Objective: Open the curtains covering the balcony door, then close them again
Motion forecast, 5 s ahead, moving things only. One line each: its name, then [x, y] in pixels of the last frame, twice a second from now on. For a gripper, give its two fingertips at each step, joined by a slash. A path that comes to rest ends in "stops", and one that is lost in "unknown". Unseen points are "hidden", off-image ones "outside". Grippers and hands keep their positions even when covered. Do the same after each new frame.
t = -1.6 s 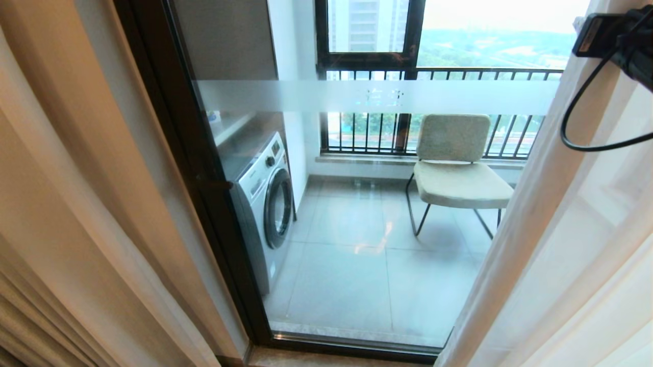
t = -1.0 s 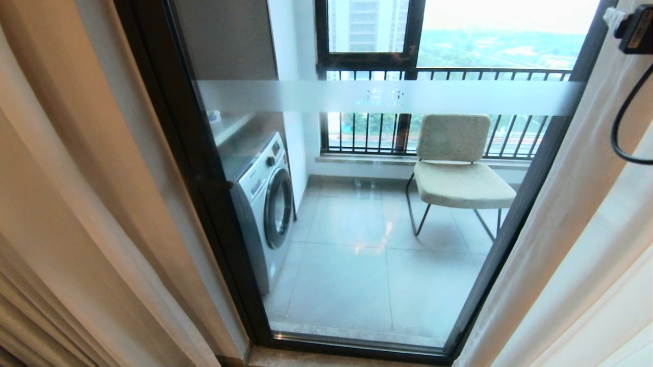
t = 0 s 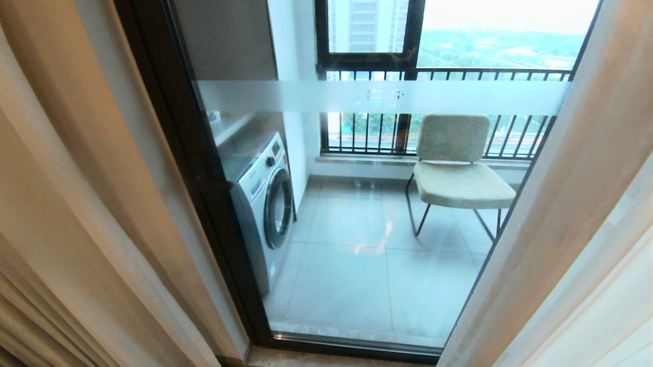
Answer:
sheer white curtain: [582, 230] [575, 224] [568, 217] [565, 214] [575, 221] [580, 226] [575, 222] [573, 219] [572, 218] [579, 228] [589, 247]
sheer white curtain: [67, 214] [67, 214] [67, 214] [67, 214] [67, 214] [67, 214] [67, 214] [67, 214] [67, 214] [73, 207] [82, 197]

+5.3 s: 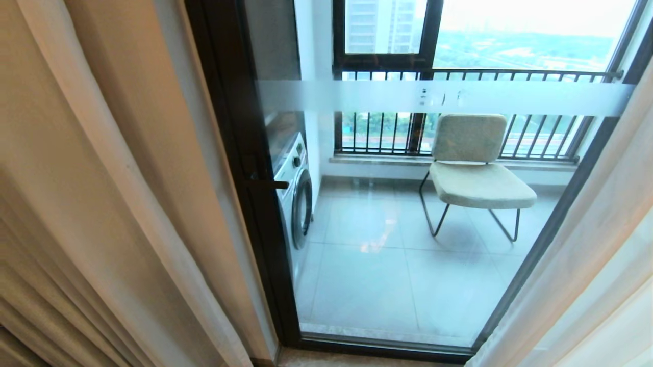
left gripper: outside outside outside outside outside outside outside outside outside [21, 6]/[63, 10] [49, 14]/[95, 17]

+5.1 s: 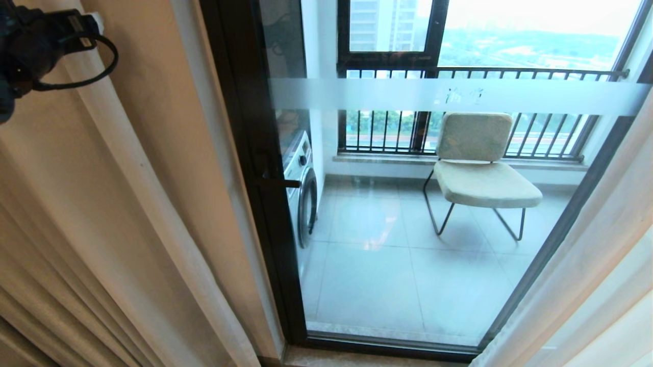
sheer white curtain: [598, 277] [598, 277] [598, 277] [598, 276] [598, 276] [598, 276] [598, 276] [597, 276] [591, 258] [581, 233] [556, 208]
sheer white curtain: [100, 181] [100, 181] [99, 181] [99, 181] [107, 179] [118, 178] [128, 178] [134, 179] [134, 181] [131, 184] [135, 187]
left gripper: [53, 15]/[99, 18] [61, 28]/[106, 32] [74, 29]/[92, 31] [83, 22]/[89, 23] [105, 10]/[111, 11] [132, 4]/[138, 5] [157, 3]/[163, 4] [181, 4]/[188, 5] [194, 7]/[200, 8] [200, 10]/[206, 11] [202, 11]/[208, 12]

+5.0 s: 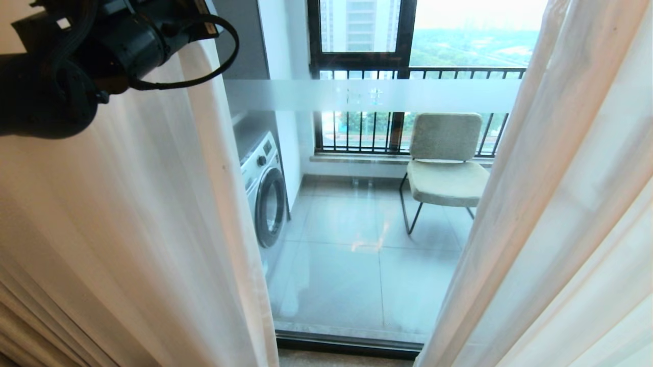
sheer white curtain: [556, 208] [541, 198] [523, 189] [500, 185] [477, 183] [460, 181] [453, 181] stops
sheer white curtain: [135, 187] [137, 188] [139, 189] [142, 189] [148, 188] [155, 187] [163, 186] [176, 183] [193, 180] [212, 177] [213, 179]
left gripper: [202, 11]/[208, 12] [208, 13]/[215, 14] [217, 13]/[224, 14] [233, 11]/[240, 12] [250, 7]/[256, 8] [261, 5]/[267, 6] [267, 5]/[273, 6] outside outside [456, 12]/[462, 13] [424, 9]/[430, 10]

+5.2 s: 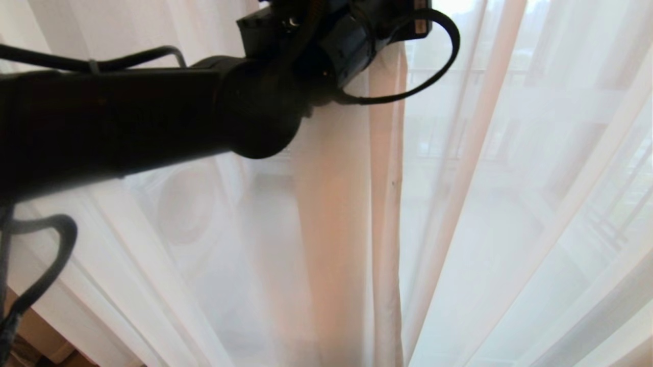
sheer white curtain: [207, 181] [177, 183] [153, 186] [138, 187] stops
left gripper: [400, 6]/[406, 7] outside [237, 8]/[243, 9] [234, 7]/[241, 8] [223, 10]/[245, 11] [167, 12]/[245, 23] [138, 14]/[227, 21] [80, 18]/[174, 24] [11, 47]/[101, 43] [0, 73]/[43, 67] outside

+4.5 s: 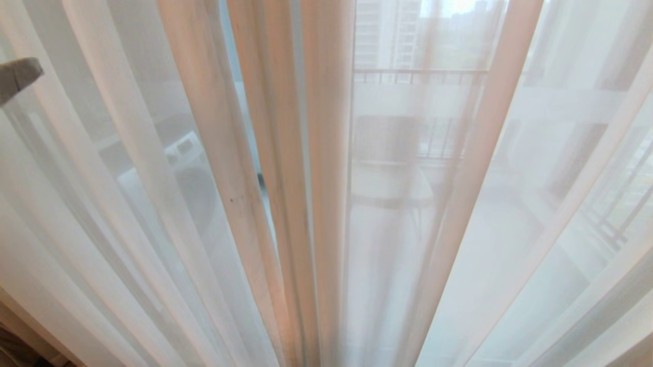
left gripper: [0, 73]/[43, 67] outside outside [0, 311]/[13, 296] outside outside outside outside outside outside outside

